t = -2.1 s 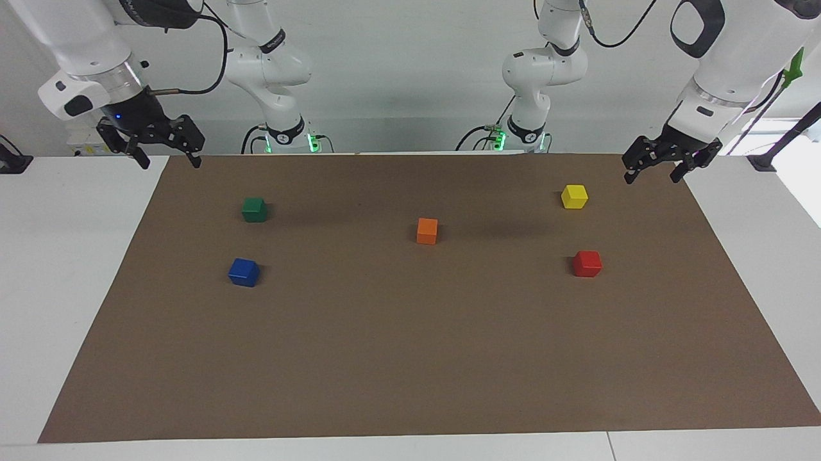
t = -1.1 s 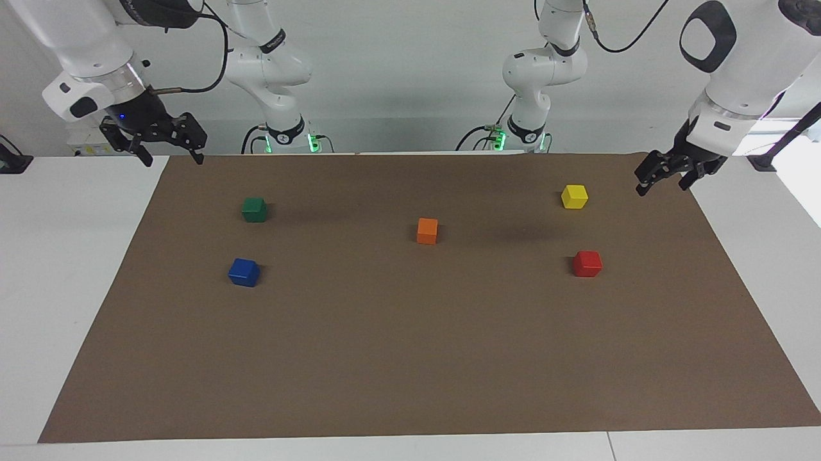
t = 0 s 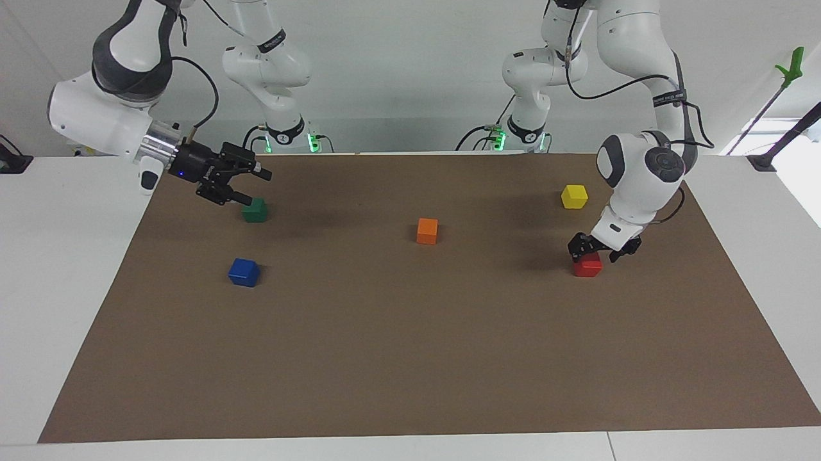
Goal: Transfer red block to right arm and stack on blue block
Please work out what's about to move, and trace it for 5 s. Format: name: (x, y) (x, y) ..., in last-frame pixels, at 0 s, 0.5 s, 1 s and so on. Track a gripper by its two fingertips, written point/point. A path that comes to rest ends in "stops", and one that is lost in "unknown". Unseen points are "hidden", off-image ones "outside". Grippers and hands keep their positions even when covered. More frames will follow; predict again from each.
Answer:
red block: (588, 264) (588, 264) (589, 255) (540, 190) (469, 154) (421, 139) (413, 141) (413, 141) (411, 138) stops
robot's left gripper: (577, 260)/(611, 259) (574, 268)/(603, 267) (577, 259)/(594, 253) (537, 201)/(550, 189) (467, 170)/(469, 151) (417, 152)/(415, 133) (414, 159)/(411, 141) (415, 158)/(412, 141) (410, 155)/(408, 138) (411, 147)/(409, 131) (412, 147)/(411, 125)
robot's right gripper: (253, 202)/(271, 178) (298, 207)/(302, 179) (338, 178)/(325, 149) (372, 164)/(350, 137) (399, 153)/(374, 127) (417, 153)/(389, 131) (422, 148)/(393, 127) (423, 148)/(394, 128) (425, 146)/(397, 127) (426, 139)/(407, 126) (425, 138)/(408, 126)

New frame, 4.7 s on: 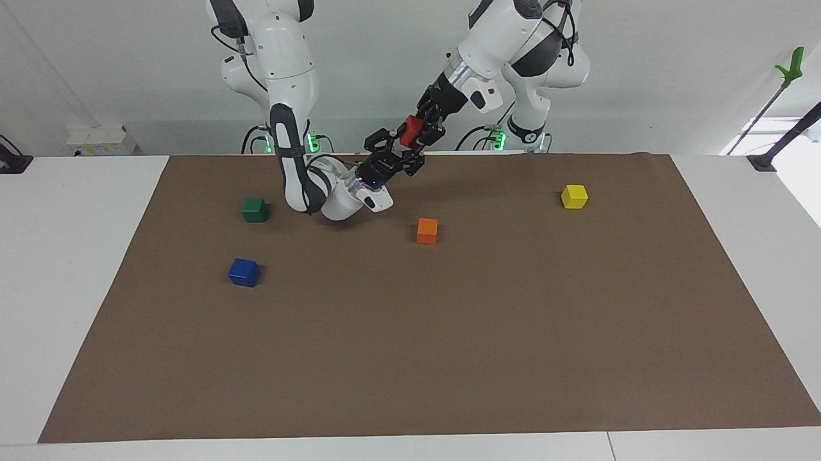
red block: (410, 132) (410, 133) (414, 133) (422, 133) (436, 122) (448, 111) (449, 121) (410, 148) (350, 170) (280, 189) (250, 221)
robot's left gripper: (411, 147)/(410, 131) (420, 146)/(417, 119) (489, 165)/(487, 141) (581, 194)/(593, 172) (627, 182)/(660, 167) (621, 167)/(662, 159) (619, 169)/(660, 162) (619, 176)/(660, 170) (615, 188)/(656, 182) (617, 184)/(658, 177) (617, 181)/(658, 175)
robot's right gripper: (427, 139)/(407, 126) (424, 139)/(407, 126) (426, 141)/(409, 127) (434, 139)/(419, 124) (446, 136)/(435, 117) (465, 118)/(461, 96) (454, 134)/(463, 115) (414, 164)/(432, 152) (344, 178)/(365, 174) (271, 193)/(295, 194) (233, 232)/(255, 236)

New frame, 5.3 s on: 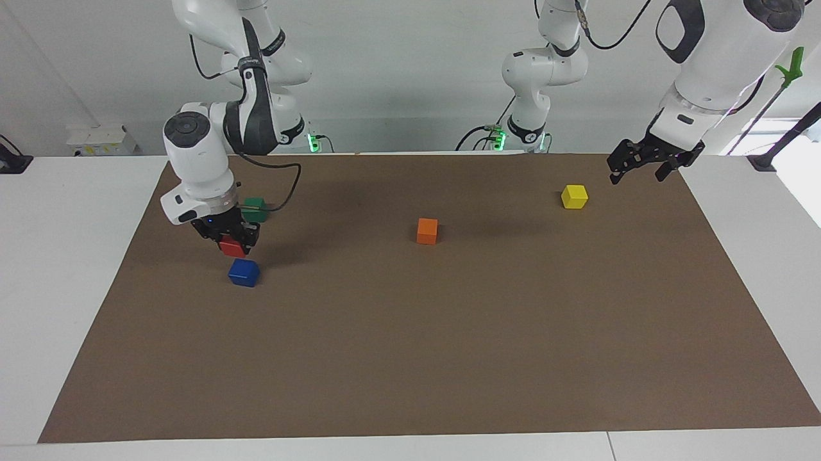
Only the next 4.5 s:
red block: (232, 243) (236, 261) stops
robot's right gripper: (224, 249)/(246, 252) (226, 265)/(247, 269) (228, 265)/(248, 269) (228, 267)/(248, 270) (228, 267)/(249, 270) (222, 265)/(250, 270) (213, 261)/(249, 266) (189, 221)/(234, 220) (181, 174)/(228, 172) (166, 167)/(214, 166)

